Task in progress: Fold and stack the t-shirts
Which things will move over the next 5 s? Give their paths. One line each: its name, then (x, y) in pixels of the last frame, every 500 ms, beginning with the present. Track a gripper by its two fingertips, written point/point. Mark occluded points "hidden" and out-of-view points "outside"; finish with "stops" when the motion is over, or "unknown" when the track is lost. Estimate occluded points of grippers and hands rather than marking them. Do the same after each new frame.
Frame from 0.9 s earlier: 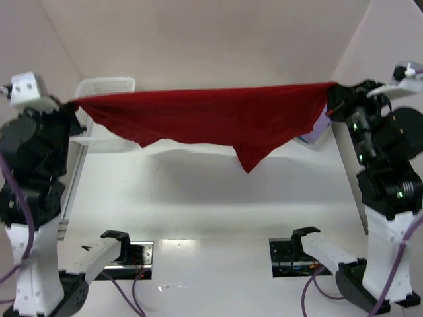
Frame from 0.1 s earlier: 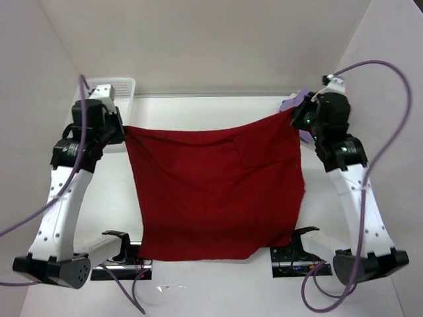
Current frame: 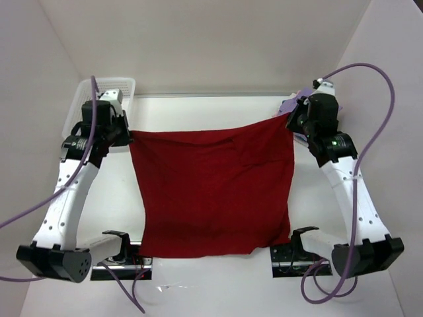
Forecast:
red t-shirt: (215, 190) (218, 184) (221, 180) (221, 180) (221, 180) (221, 180) (221, 180) (221, 180) (221, 179) (215, 170) (199, 110)
robot's left gripper: (130, 134)/(130, 134) (148, 146)/(148, 146) (147, 143)/(157, 142) (142, 147)/(155, 146) (142, 150)/(155, 150) (144, 144)/(151, 144) (140, 144)/(151, 143) (145, 146)/(155, 146) (152, 144)/(152, 144) (135, 109)/(135, 109) (62, 83)/(62, 83)
robot's right gripper: (289, 116)/(289, 116) (283, 117)/(283, 117) (275, 124)/(275, 124) (273, 122)/(273, 122) (273, 122)/(273, 122) (273, 122)/(273, 122) (273, 120)/(273, 120) (273, 120)/(273, 120) (272, 121)/(272, 121) (276, 105)/(276, 105) (339, 53)/(339, 53)

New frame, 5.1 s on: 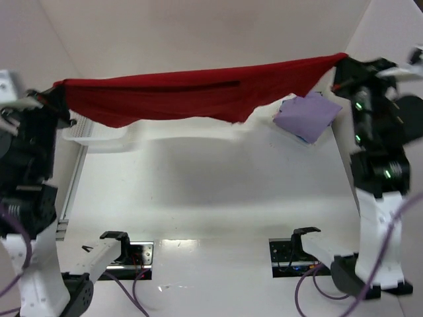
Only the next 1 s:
red t-shirt: (194, 92) (207, 110) (219, 127)
robot's left gripper: (62, 83)/(62, 83) (69, 94)/(69, 94) (76, 87)/(76, 87)
robot's right gripper: (339, 53)/(339, 53) (340, 62)/(340, 62) (333, 74)/(333, 74)

